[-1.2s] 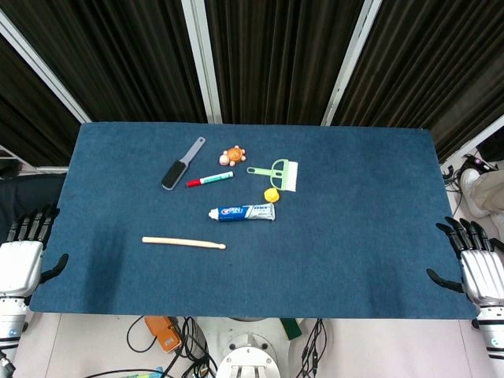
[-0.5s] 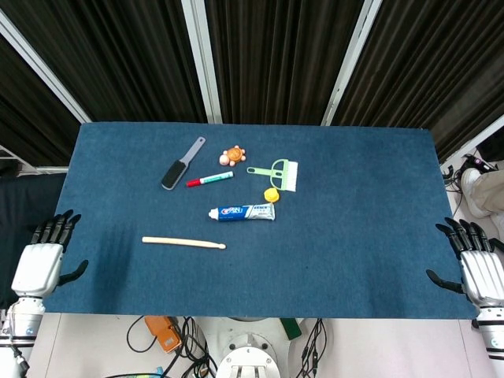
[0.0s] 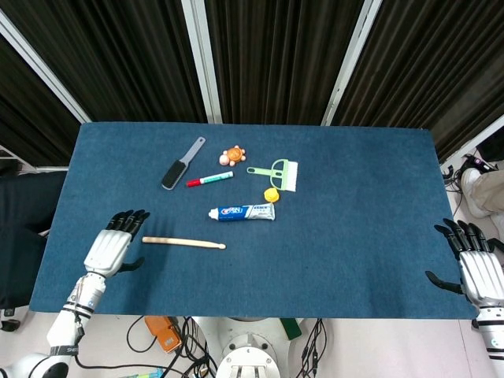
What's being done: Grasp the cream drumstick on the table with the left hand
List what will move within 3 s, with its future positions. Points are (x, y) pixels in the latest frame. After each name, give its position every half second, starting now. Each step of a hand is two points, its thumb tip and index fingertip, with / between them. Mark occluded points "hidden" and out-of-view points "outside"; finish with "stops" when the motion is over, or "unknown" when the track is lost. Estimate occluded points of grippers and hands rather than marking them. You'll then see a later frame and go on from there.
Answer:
left robot hand: (143, 258)/(149, 213) (166, 252)/(173, 221) (173, 251)/(178, 232) (179, 251)/(184, 235) (183, 250)/(186, 239) (185, 252)/(188, 241) (188, 250)/(189, 240)

